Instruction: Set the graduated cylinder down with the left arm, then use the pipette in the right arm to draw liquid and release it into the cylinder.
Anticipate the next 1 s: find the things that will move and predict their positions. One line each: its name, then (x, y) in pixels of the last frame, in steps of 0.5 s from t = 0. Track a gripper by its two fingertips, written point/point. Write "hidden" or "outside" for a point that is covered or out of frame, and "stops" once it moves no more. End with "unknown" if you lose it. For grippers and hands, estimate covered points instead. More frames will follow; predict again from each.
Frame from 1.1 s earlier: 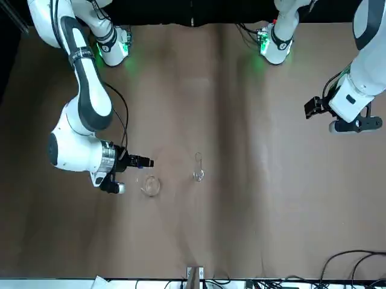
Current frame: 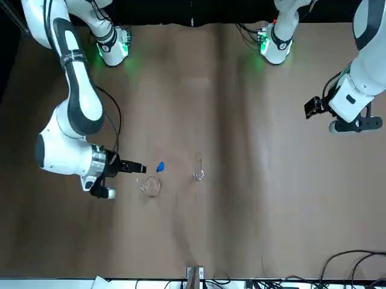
left gripper: (146, 167)/(145, 172) (122, 161)/(122, 167) (99, 129)/(100, 138)

